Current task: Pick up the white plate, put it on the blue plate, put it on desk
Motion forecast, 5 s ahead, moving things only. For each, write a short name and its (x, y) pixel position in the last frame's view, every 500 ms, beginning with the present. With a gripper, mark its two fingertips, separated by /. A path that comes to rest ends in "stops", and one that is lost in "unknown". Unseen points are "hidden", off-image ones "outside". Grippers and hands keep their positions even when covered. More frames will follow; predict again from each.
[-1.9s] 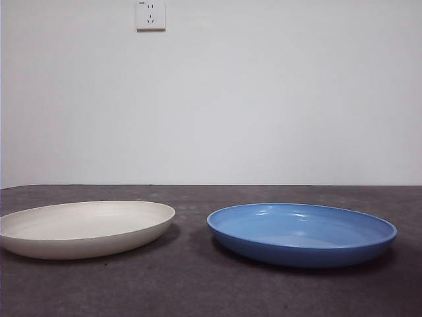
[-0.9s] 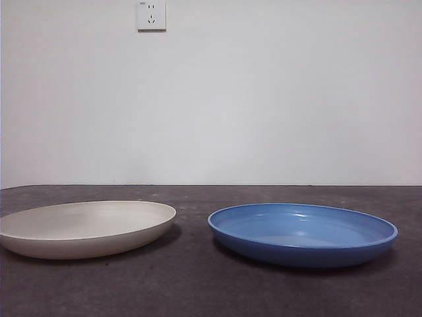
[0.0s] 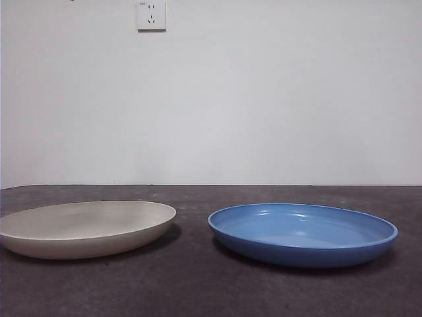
white plate: (85, 228) (85, 228) (85, 228) (85, 228) (85, 228) (85, 228) (85, 228) (85, 228) (91, 225) (102, 209) (156, 185)
left gripper: outside (82, 0)/(56, 20) (69, 0)/(32, 38) (64, 40)/(9, 85) (68, 118)/(6, 160) (73, 178)/(12, 218) (72, 188)/(13, 223) (57, 206)/(16, 223) (38, 220)/(18, 221) (38, 204)/(24, 204) (91, 176)/(76, 176)
right gripper: outside (363, 0)/(386, 17) (361, 0)/(385, 17) (356, 0)/(379, 13) (353, 0)/(377, 12) (354, 0)/(378, 13) (354, 0)/(378, 13) (354, 0)/(378, 13) (354, 0)/(378, 14) (375, 0)/(400, 11) outside

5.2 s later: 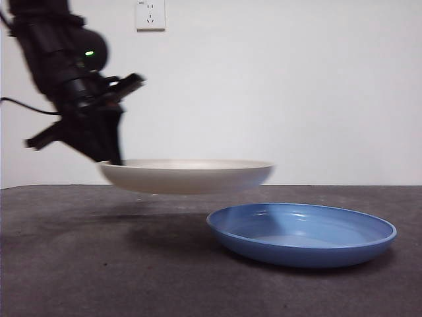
white plate: (187, 176) (280, 193) (300, 213) (304, 213) (310, 213) (308, 214) (303, 217) (299, 221) stops
left gripper: (120, 166)/(105, 166) (202, 183)/(190, 183) (222, 198)/(210, 197) (226, 200)/(214, 199) (231, 201)/(219, 199) (229, 203)/(217, 200) (235, 186)/(210, 191) (253, 144)/(199, 168) (244, 72)/(187, 109) (179, 9)/(127, 16) outside

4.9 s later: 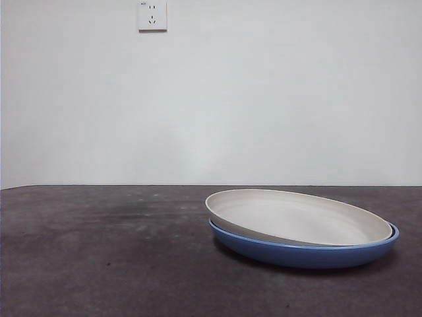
white plate: (298, 221) (298, 221) (298, 221) (298, 221) (298, 221) (298, 221) (296, 221) (289, 220) (254, 179) (192, 185) (187, 214)
blue plate: (303, 234) (303, 234) (303, 234) (303, 234) (303, 234) (303, 234) (301, 235) (293, 234) (257, 191) (195, 198) (191, 226)
right gripper: outside (404, 25)/(421, 64) (367, 103)/(421, 141) (332, 176)/(394, 211) (324, 184)/(382, 216) (320, 193)/(377, 223) (339, 213)/(370, 221) (353, 221)/(370, 219) (320, 182)/(336, 180) (270, 189)/(287, 186) (267, 213)/(283, 210)

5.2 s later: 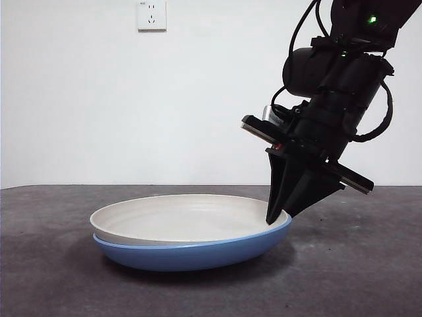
right gripper: (269, 223)/(285, 221) (265, 208)/(294, 214) (268, 114)/(337, 148) (326, 3)/(402, 48) outside outside outside outside outside outside outside

